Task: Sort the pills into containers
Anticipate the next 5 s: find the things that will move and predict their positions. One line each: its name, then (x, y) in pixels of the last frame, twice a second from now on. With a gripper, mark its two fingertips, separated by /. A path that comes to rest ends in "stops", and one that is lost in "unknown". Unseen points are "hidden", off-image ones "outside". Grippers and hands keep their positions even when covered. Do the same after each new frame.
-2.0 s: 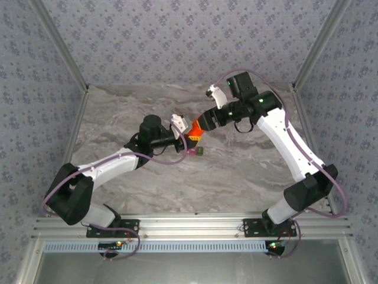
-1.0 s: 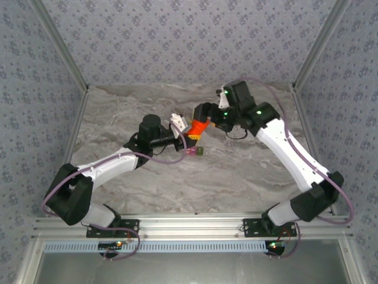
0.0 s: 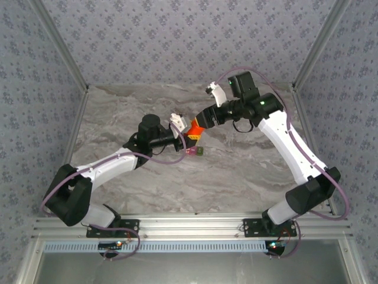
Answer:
robot's right gripper: (196, 121)/(206, 115) (197, 123)/(204, 120) (193, 121)/(204, 125) (202, 110)/(215, 109) (196, 124)/(207, 120) (199, 122)/(209, 119) (200, 123)/(207, 121) (194, 119)/(204, 124) (209, 106)/(222, 108) (199, 123)/(210, 117) (197, 126)/(206, 120)

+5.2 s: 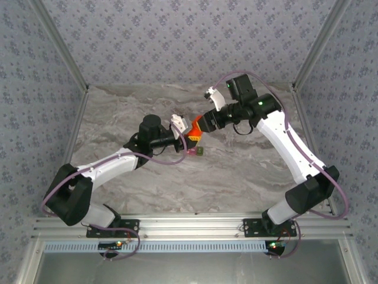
robot's right gripper: (197, 126)/(205, 121) (195, 125)/(203, 126) (207, 110)/(220, 115) (196, 125)/(208, 119) (198, 125)/(206, 121) (197, 123)/(207, 126) (208, 111)/(221, 109) (200, 118)/(211, 112) (200, 119)/(207, 116) (197, 118)/(205, 121) (210, 102)/(222, 106)

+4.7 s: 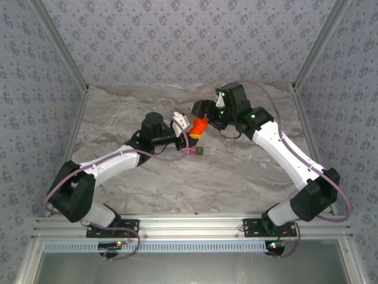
orange pill bottle: (198, 127) (198, 127) (198, 127) (198, 127) (199, 127) (200, 127) (199, 127) (199, 128) (199, 129) (199, 131) (208, 132)
robot's right gripper: (193, 112)/(204, 119) (203, 110)/(215, 107) (199, 122)/(210, 116) (200, 122)/(207, 119) (200, 124)/(208, 126) (212, 105)/(226, 105) (199, 122)/(211, 116) (200, 122)/(208, 120) (199, 121)/(210, 122) (197, 121)/(206, 122) (200, 122)/(208, 124)

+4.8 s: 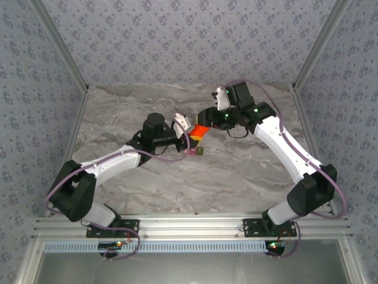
orange pill bottle: (199, 131) (222, 132) (232, 136) (240, 140) (247, 144) stops
robot's left gripper: (197, 128)/(201, 137) (197, 121)/(204, 135) (187, 111)/(202, 127) (161, 109)/(181, 115) (157, 112)/(178, 116) (151, 111)/(172, 113) (143, 102)/(163, 101) (154, 113)/(172, 113) (165, 123)/(184, 126) (164, 129)/(183, 133) (165, 130)/(184, 134)
robot's right gripper: (198, 122)/(206, 123) (220, 121)/(229, 124) (241, 131)/(251, 133) (243, 136)/(253, 137) (244, 138)/(259, 140) (247, 121)/(265, 126) (213, 115)/(229, 116) (205, 137)/(220, 138) (205, 147)/(219, 148) (202, 151)/(216, 152) (202, 151)/(216, 152)

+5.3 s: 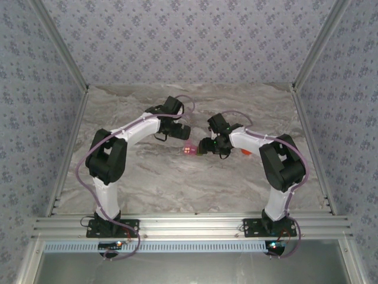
robot's left gripper: (166, 131)/(185, 135) (168, 131)/(187, 136) (169, 138)/(187, 142) (169, 138)/(187, 142) (166, 139)/(185, 143) (173, 137)/(178, 137) (179, 142)/(183, 143) (183, 146)/(187, 146) (183, 152)/(186, 152) (182, 155)/(185, 155) (183, 157)/(187, 157)

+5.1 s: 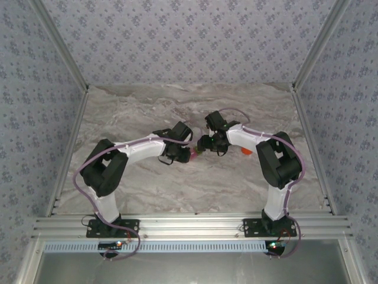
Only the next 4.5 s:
robot's left gripper: (183, 158)/(186, 159) (184, 157)/(187, 158) (185, 156)/(188, 157) (182, 155)/(189, 157) (180, 151)/(188, 154) (178, 147)/(189, 150) (154, 112)/(176, 115) (103, 113)/(126, 111) (98, 135)/(120, 132) (109, 139)/(130, 138)
robot's right gripper: (201, 148)/(214, 149) (201, 148)/(214, 149) (202, 148)/(215, 149) (202, 147)/(215, 148) (201, 147)/(214, 148) (200, 145)/(212, 145) (209, 110)/(225, 114) (284, 95)/(302, 110) (278, 136)/(297, 147) (257, 137)/(277, 141)

